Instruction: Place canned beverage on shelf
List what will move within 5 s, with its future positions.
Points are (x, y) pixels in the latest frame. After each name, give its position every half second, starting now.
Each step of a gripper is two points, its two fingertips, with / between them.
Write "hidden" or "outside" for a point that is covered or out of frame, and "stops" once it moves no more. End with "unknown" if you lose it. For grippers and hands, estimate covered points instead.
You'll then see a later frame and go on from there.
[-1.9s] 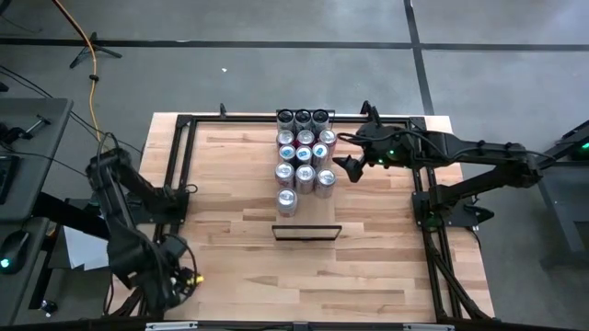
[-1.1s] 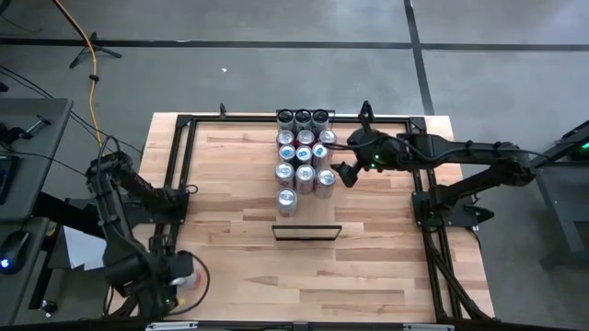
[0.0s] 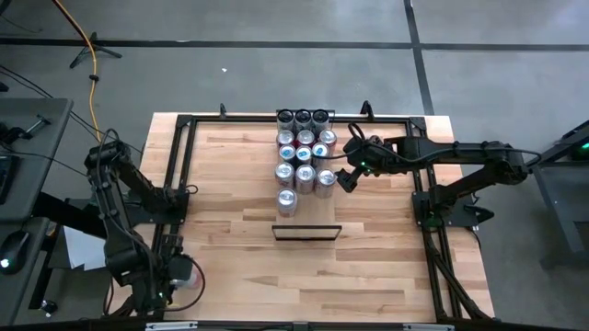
silver and pink beverage can: (187, 278) (187, 277) (192, 271) (213, 248) (226, 219) (247, 212) (247, 217) stops
robot's left gripper: (181, 263)/(176, 284) (187, 265)/(182, 285) (189, 263)/(188, 278) (208, 229)/(209, 243) (220, 205)/(224, 218) (239, 203)/(245, 216) (243, 203)/(250, 218) (240, 198)/(248, 215) (227, 210)/(235, 224) (239, 206)/(247, 223) (246, 210)/(252, 222)
robot's right gripper: (336, 173)/(351, 156) (336, 173)/(351, 155) (337, 173)/(351, 155) (337, 179)/(348, 159) stops

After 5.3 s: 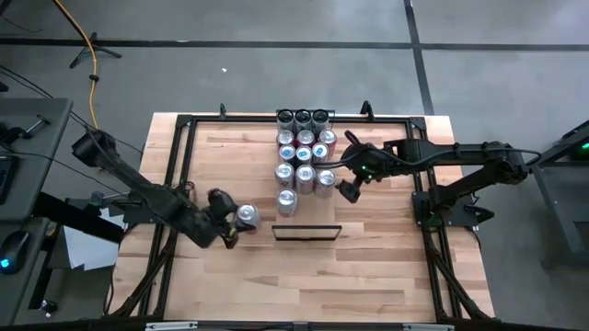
silver and pink beverage can: (248, 218) (252, 165) (297, 165) (303, 165) (319, 169) (335, 185) (338, 195) (334, 197) (330, 199) stops
robot's left gripper: (246, 210)/(251, 220) (247, 156)/(252, 168) (296, 154)/(299, 167) (302, 153)/(306, 166) (293, 151)/(297, 171) (266, 147)/(272, 164) (262, 140)/(269, 153) (261, 138)/(269, 151) (292, 162)/(296, 180) (327, 185)/(328, 204) (328, 186)/(329, 204)
robot's right gripper: (336, 186)/(348, 167) (309, 179)/(313, 157) (305, 177)/(306, 151) (301, 185)/(301, 160) (307, 180)/(308, 163) (338, 212)/(340, 198) (328, 207)/(332, 194) (324, 212)/(327, 199) stops

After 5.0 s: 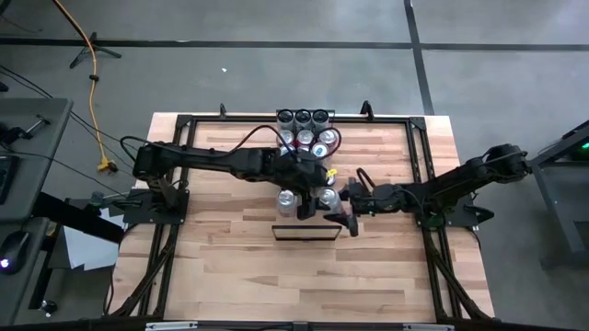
silver and pink beverage can: (329, 200) (328, 199) (327, 197) (313, 185) (316, 195) (310, 195) (308, 199) stops
robot's left gripper: (328, 186)/(329, 204) (329, 191)/(328, 207) (325, 185)/(326, 198) (309, 174)/(310, 187) (311, 181)/(312, 194) (309, 183)/(310, 197) (310, 189)/(309, 202) (310, 192)/(309, 207) stops
robot's right gripper: (324, 215)/(325, 200) (321, 216)/(322, 199) (322, 214)/(323, 195) (343, 203)/(343, 185) (352, 189)/(355, 172) stops

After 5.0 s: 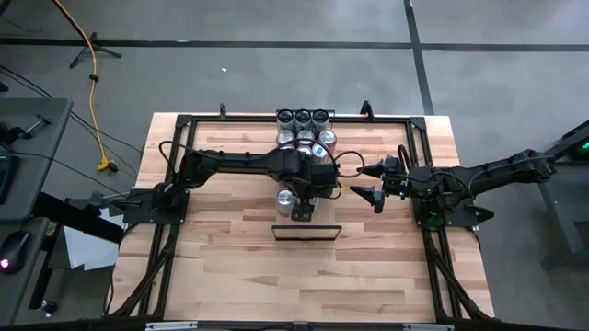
robot's left gripper: (310, 189)/(308, 208) (308, 179)/(307, 199) (296, 158)/(297, 181) (236, 137)/(237, 155) (214, 135)/(213, 151) (216, 139)/(216, 155) (227, 151)/(229, 165) (233, 174)/(233, 175) stops
robot's right gripper: (350, 187)/(356, 170) (350, 186)/(356, 171) (351, 186)/(356, 171) (351, 185)/(356, 170) (351, 179)/(356, 164) (378, 168)/(378, 166) (374, 179)/(374, 179) (366, 186)/(366, 186) (362, 192)/(362, 192) (361, 201)/(361, 201) (361, 202)/(361, 202)

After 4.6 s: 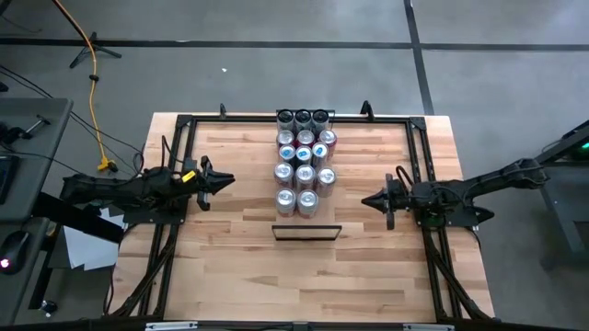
robot's left gripper: (234, 177)/(234, 178) (234, 177)/(234, 178) (234, 177)/(234, 178) (233, 194)/(232, 195) stops
robot's right gripper: (361, 201)/(361, 201) (361, 202)/(361, 202) (361, 202)/(361, 202) (362, 202)/(362, 202) (362, 202)/(362, 202) (362, 202)/(362, 202) (370, 183)/(370, 183) stops

